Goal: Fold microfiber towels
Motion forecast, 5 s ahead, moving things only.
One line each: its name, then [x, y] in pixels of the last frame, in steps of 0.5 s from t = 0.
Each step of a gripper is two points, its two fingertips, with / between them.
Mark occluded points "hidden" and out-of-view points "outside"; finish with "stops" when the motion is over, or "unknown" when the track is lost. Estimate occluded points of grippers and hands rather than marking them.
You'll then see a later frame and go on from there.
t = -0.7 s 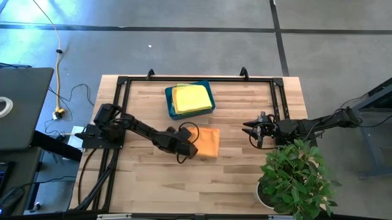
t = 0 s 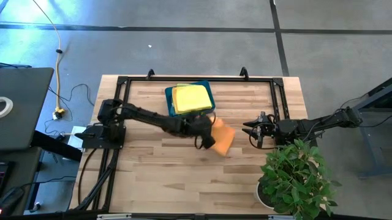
orange microfiber towel: [219, 136] [212, 101] [203, 95] [194, 97] [189, 98] stops
robot's left gripper: [208, 128]/[209, 129] [212, 95]/[213, 95] [207, 86]/[208, 86] [183, 92]/[183, 92] [178, 97]/[180, 98] [173, 88]/[177, 93] [149, 94]/[152, 97] [168, 113]/[168, 118] [163, 113]/[164, 117] [160, 114]/[160, 119] [159, 116]/[159, 121]

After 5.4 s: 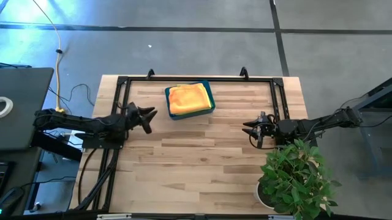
robot's left gripper: [155, 109]/[158, 111] [157, 114]/[158, 117] [155, 112]/[157, 115] [153, 106]/[155, 109] [150, 102]/[153, 104] stops
robot's right gripper: [242, 129]/[243, 124] [242, 129]/[243, 124] [246, 125]/[246, 121] [247, 119]/[248, 114] [250, 105]/[252, 102] stops

